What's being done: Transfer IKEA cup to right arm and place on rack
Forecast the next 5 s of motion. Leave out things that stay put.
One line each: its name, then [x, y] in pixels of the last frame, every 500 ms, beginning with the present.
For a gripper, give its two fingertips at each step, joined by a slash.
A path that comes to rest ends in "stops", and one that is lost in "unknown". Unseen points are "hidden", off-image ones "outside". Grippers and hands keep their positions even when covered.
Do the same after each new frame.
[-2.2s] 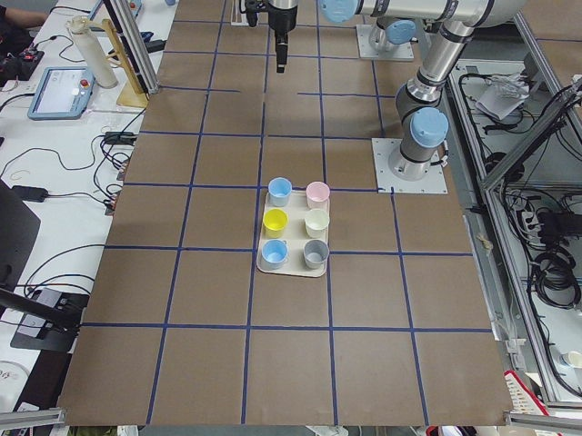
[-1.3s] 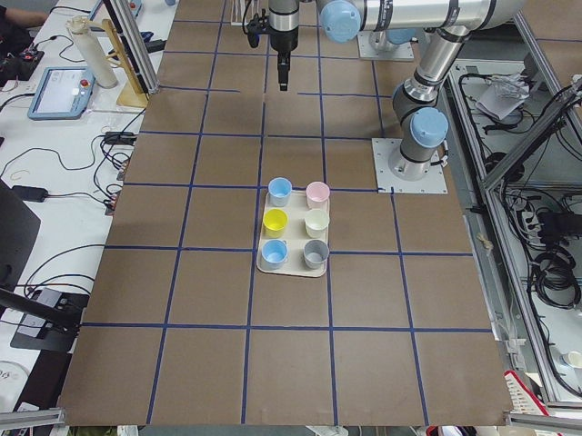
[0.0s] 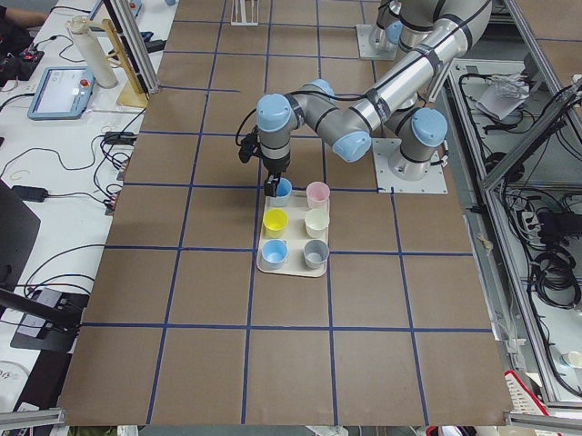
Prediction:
light blue cup: [280, 192] [280, 192] [280, 192] [280, 192] [280, 190] [280, 188] [280, 173] [281, 138] [283, 81] [286, 17] hidden
robot's left gripper: [274, 196]/[282, 173] [271, 204]/[280, 182] [274, 206]/[280, 186] [277, 205]/[280, 188] [278, 204]/[281, 192] [279, 197]/[279, 197] [276, 185]/[276, 185] [279, 130]/[279, 130] [284, 76]/[284, 76] [285, 34]/[285, 33] outside

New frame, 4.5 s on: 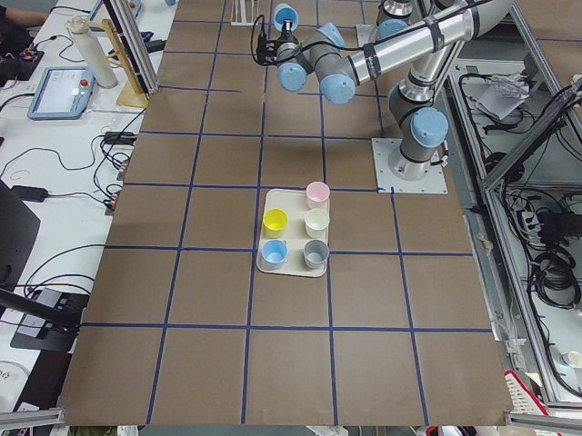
robot's left gripper: [285, 36]/[285, 35] outside outside stops

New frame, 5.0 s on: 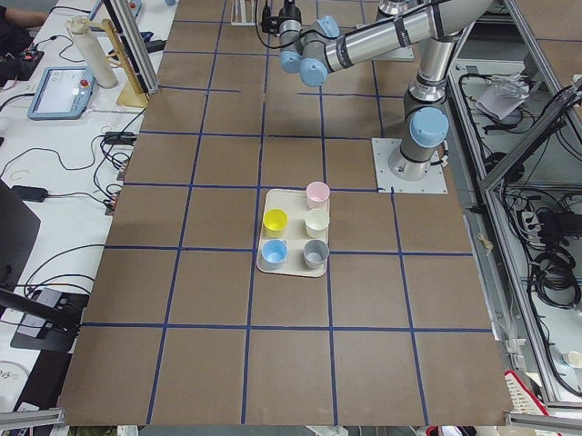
robot's left gripper: outside outside outside [274, 15]/outside [274, 51]/[273, 27] [270, 97]/[271, 73] [259, 109]/[266, 88] [268, 85]/[272, 67] [279, 70]/[280, 52] [275, 66]/[275, 48] [274, 65]/[274, 47]

